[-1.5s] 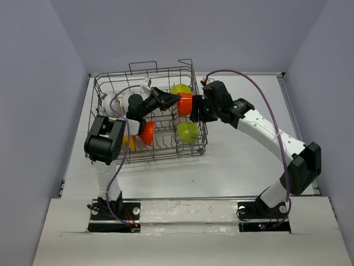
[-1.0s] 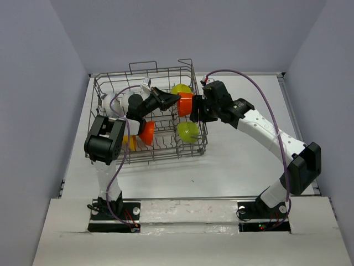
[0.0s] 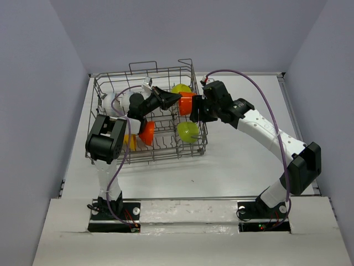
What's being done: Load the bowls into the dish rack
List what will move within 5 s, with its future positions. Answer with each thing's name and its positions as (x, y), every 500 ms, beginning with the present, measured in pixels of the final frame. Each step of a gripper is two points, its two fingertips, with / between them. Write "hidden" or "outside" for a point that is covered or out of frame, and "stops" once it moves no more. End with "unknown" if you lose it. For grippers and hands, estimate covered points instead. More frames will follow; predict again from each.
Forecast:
robot's left gripper: (181, 95)/(181, 95) (181, 95)/(181, 95) (181, 95)/(181, 95) (181, 95)/(181, 95) (180, 98)/(180, 98) (179, 100)/(179, 100) (177, 100)/(177, 100) (174, 101)/(174, 101) (167, 105)/(167, 105) (177, 94)/(180, 93) (179, 98)/(183, 97)

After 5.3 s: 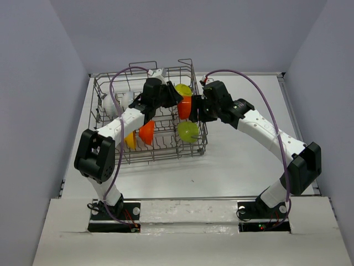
yellow-green bowl: (181, 93) (181, 93) (181, 93) (181, 93) (181, 93) (181, 93) (181, 93) (180, 89) (177, 87) stops
robot's left gripper: (179, 99)/(183, 98) (181, 101)/(184, 100) (183, 101)/(187, 100) (184, 101)/(185, 101) (183, 101)/(184, 101) (181, 105)/(182, 105) (179, 106)/(180, 105) (169, 111)/(169, 111) (168, 111)/(168, 111) (172, 93)/(173, 93) (178, 87)/(180, 86)

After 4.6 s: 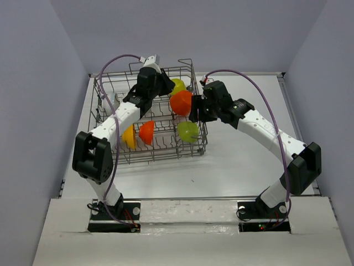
orange square bowl: (182, 103) (182, 106) (183, 110) (183, 113) (183, 113) (183, 113) (183, 113) (183, 114) (181, 118) stops
lime green bowl: (188, 132) (188, 133) (188, 134) (188, 136) (188, 136) (188, 136) (188, 136) (187, 137) (183, 141) stops
robot's left gripper: (173, 84)/(175, 84) (178, 89)/(180, 89) (180, 93)/(181, 92) (182, 98)/(184, 98) (177, 92)/(182, 91) (168, 76)/(179, 70) (171, 83)/(180, 74) (174, 88)/(183, 76) (166, 81)/(176, 69) (171, 95)/(182, 82) (172, 103)/(181, 89)
robot's right gripper: (188, 119)/(199, 117) (188, 119)/(199, 117) (189, 118)/(199, 117) (189, 118)/(199, 117) (189, 118)/(199, 117) (189, 118)/(199, 117) (189, 119)/(199, 118) (189, 121)/(198, 121) (184, 134)/(193, 133) stops

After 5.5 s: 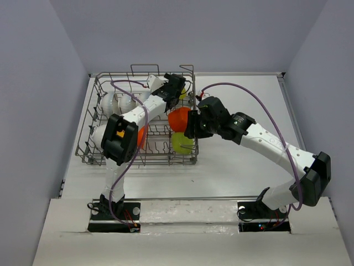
robot's left gripper: (171, 100)/(179, 86) (172, 101)/(180, 86) (171, 102)/(179, 87) (170, 103)/(177, 88) (170, 100)/(177, 86) (170, 99)/(176, 84) (170, 99)/(176, 85) (173, 96)/(177, 87) (173, 97)/(178, 88) (172, 101)/(176, 95) (169, 102)/(176, 95)
robot's right gripper: (185, 134)/(194, 133) (185, 135)/(194, 134) (185, 135)/(194, 134) (184, 135)/(194, 134) (184, 135)/(194, 134) (188, 136)/(193, 135) (188, 136)/(194, 135) (191, 136)/(196, 136) stops

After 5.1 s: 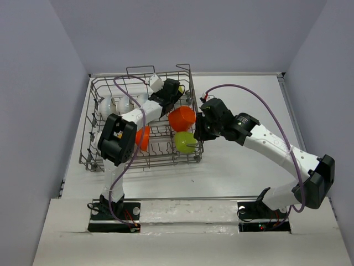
robot's left gripper: (169, 101)/(177, 93) (168, 84)/(179, 75) (157, 79)/(168, 69) (157, 87)/(168, 79) (161, 88)/(169, 82) (168, 85)/(173, 83) (170, 86)/(174, 84) (171, 86)/(176, 86) (170, 87)/(176, 88) (172, 88)/(178, 90) (173, 89)/(179, 91)

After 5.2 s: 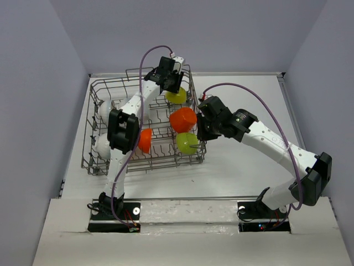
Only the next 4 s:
robot's left gripper: (174, 89)/(180, 91) (177, 92)/(183, 94) (181, 100)/(186, 102) (178, 98)/(184, 100) (164, 84)/(170, 84) (167, 85)/(173, 83) (164, 83)/(172, 79) (164, 89)/(173, 84) (165, 91)/(174, 86)

